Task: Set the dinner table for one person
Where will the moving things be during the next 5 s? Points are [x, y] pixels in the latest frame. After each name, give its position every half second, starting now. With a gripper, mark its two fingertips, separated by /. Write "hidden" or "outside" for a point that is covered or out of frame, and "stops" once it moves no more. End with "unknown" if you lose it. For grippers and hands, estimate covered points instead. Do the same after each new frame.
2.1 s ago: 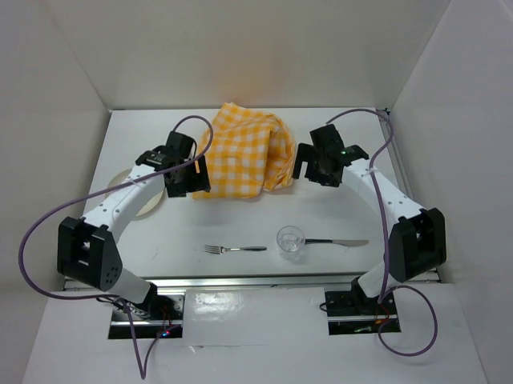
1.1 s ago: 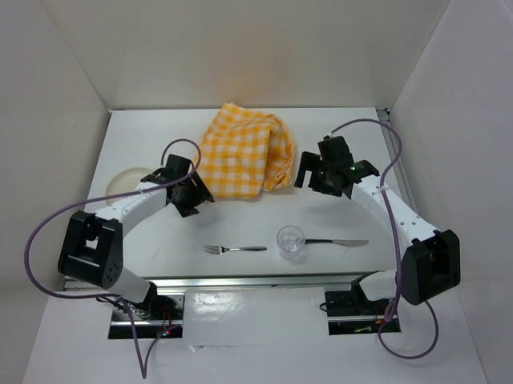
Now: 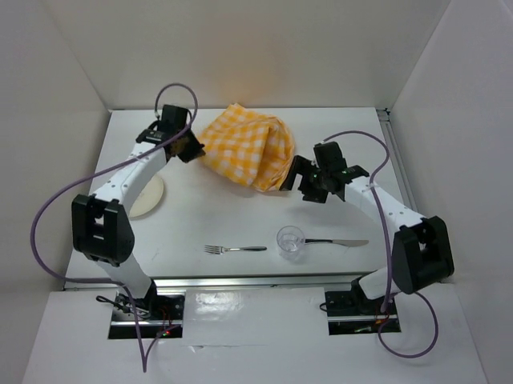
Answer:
yellow checkered cloth: [248, 147] [244, 147] [246, 144] [258, 132] [275, 165] [274, 176] [274, 176] [274, 176] [270, 171] [262, 164] [254, 163]
robot's left gripper: [202, 153]/[202, 153] [199, 127]/[199, 127] [199, 122]/[199, 122] [169, 88]/[169, 88] [186, 154]/[186, 154] [196, 160]/[196, 160] [192, 168]/[192, 168] [190, 169]/[190, 169] [190, 170]/[190, 170] [188, 150]/[188, 150] [177, 189]/[182, 186]
robot's right gripper: [281, 188]/[303, 197] [268, 185]/[286, 199] [268, 183]/[273, 188] [343, 109]/[343, 109] [369, 100]/[381, 118] [344, 128]/[362, 144] [312, 171]/[333, 185] [328, 210]/[347, 228] [329, 214]/[334, 219] [334, 149]/[334, 149] [316, 183]/[331, 194]

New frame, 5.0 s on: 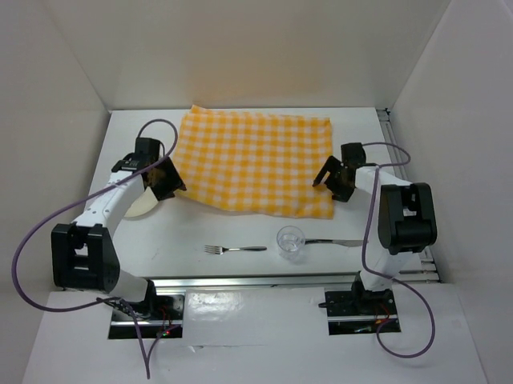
cream round plate: [136, 192] [136, 192] [136, 192] [136, 192] [136, 192] [136, 192] [136, 192] [136, 192] [138, 191] [143, 184] [175, 161]
robot's left gripper: [173, 194]/[184, 188] [174, 151]/[174, 151] [195, 192]/[195, 192] [196, 198]/[196, 198] [196, 203]/[196, 203] [193, 205]/[193, 205] [158, 176]/[180, 165] [126, 214]/[140, 199] [124, 226]/[132, 210] [129, 212]/[129, 212] [152, 160]/[152, 160]
robot's right gripper: [314, 184]/[332, 196] [304, 155]/[325, 165] [318, 178]/[339, 192] [301, 177]/[312, 182] [306, 191]/[309, 192] [309, 195]/[313, 197] [280, 166]/[304, 173] [271, 182]/[296, 187] [272, 183]/[296, 187] [274, 183]/[299, 188] [277, 182]/[303, 187]

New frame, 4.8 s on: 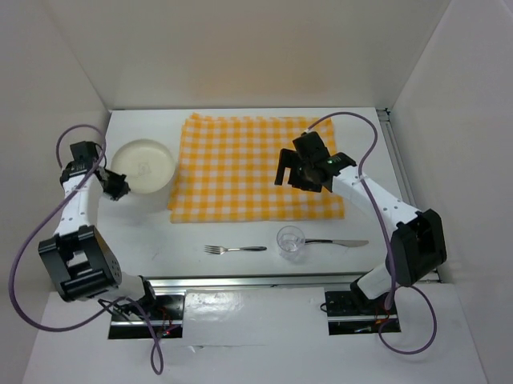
cream round plate: [143, 166] [228, 153] [263, 163] [259, 174] stops
clear drinking glass: [291, 242] [291, 242] [291, 242] [291, 242] [293, 235] [297, 169] [306, 142] stops
robot's left gripper: [128, 190]/[128, 190] [208, 156]/[208, 156] [236, 173]/[236, 173] [226, 185]/[241, 179] [220, 175]/[240, 168] [199, 169]/[220, 163] [200, 238]/[223, 234] [201, 258]/[223, 251] [220, 258]/[236, 244] [231, 255]/[241, 241] [235, 253]/[241, 245]
robot's right gripper: [276, 182]/[302, 187] [285, 179]/[311, 184] [297, 214]/[323, 222] [292, 237]/[316, 244] [304, 244]/[304, 244] [308, 165]/[309, 166] [315, 146]/[316, 146] [308, 141]/[327, 149] [315, 126]/[339, 137] [316, 135]/[341, 145] [315, 146]/[341, 155]

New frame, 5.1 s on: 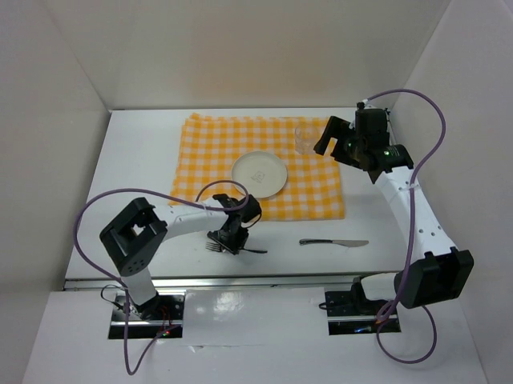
silver fork: [236, 250] [235, 242] [220, 198] [211, 176] [209, 179] stops
silver table knife: [334, 242] [334, 242] [334, 242] [334, 242] [334, 242] [334, 242] [334, 242] [334, 241] [332, 238] [343, 234] [326, 193]
robot's left gripper: [237, 253]/[241, 247] [238, 252]/[238, 252] [224, 197]/[224, 197] [210, 174]/[210, 174] [206, 178]/[206, 178] [198, 181]/[211, 183] [191, 155]/[208, 156] [187, 154]/[205, 153] [187, 157]/[206, 157] stops
robot's right gripper: [315, 147]/[341, 156] [315, 148]/[341, 157] [313, 155]/[338, 164] [316, 187]/[341, 196] [318, 199]/[343, 211] [319, 226]/[337, 242] [318, 230]/[331, 246] [317, 233]/[326, 246] [321, 242]/[323, 246] [334, 238]/[337, 242] [324, 201]/[329, 203]

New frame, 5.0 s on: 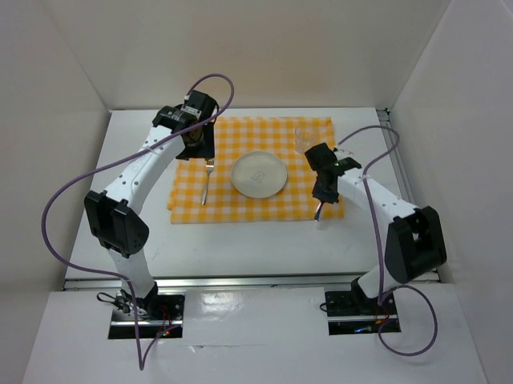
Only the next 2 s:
silver table knife: [325, 192] [308, 178] stops
robot's right gripper: [322, 199]/[327, 200] [306, 183]/[310, 183] [306, 186]/[310, 185] [296, 181]/[319, 179] [324, 150]/[352, 159]

